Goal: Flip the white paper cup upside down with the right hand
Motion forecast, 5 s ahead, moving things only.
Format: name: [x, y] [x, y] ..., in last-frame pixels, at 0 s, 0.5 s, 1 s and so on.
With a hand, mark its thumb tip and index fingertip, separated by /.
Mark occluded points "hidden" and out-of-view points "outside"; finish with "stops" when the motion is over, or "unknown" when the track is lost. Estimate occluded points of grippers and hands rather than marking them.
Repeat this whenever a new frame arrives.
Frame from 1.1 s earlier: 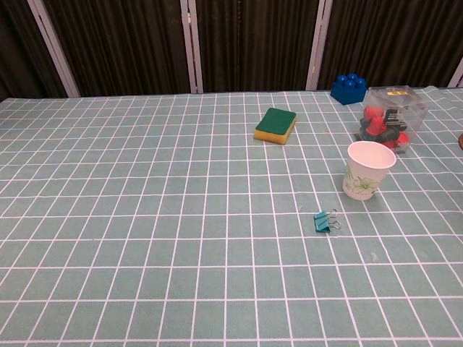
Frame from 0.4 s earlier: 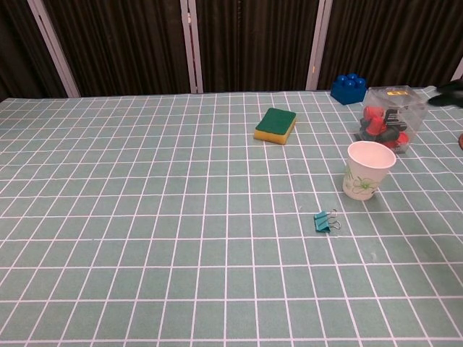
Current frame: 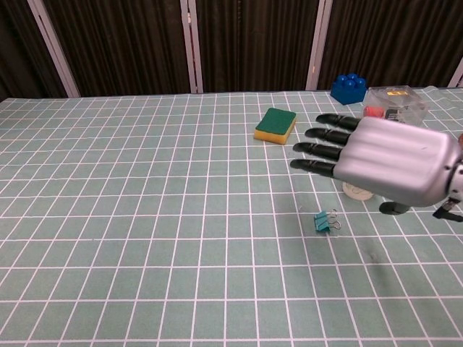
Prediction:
white paper cup: [367, 171] [367, 171] [370, 170] [375, 165] [362, 155] [347, 160] [338, 177] [339, 186] [341, 188] [337, 181] [323, 166]
right robot hand: [380, 208]/[290, 164] [364, 192]/[295, 172] [382, 187]/[326, 168] [381, 182]/[335, 169] [362, 172]/[326, 155] [348, 178]/[308, 146] [343, 198]/[293, 147] [350, 200]/[284, 158] [354, 203]/[289, 176] [345, 194]/[293, 172] [326, 183]/[284, 156]

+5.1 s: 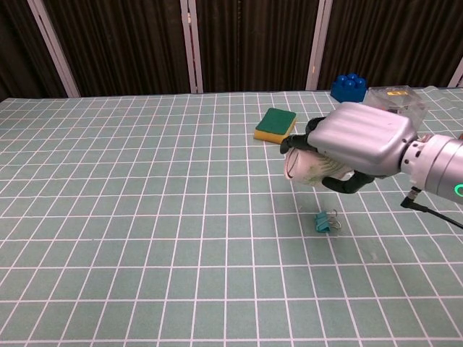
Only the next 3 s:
white paper cup: [320, 163] [310, 173] [311, 184] [322, 189] [330, 204] [330, 215] [330, 215]
right robot hand: [322, 181]/[282, 153] [305, 188]/[276, 148] [305, 198]/[280, 157] [317, 205]/[292, 159] [333, 222]/[302, 164] [356, 207]/[321, 138] [381, 172]/[344, 90]

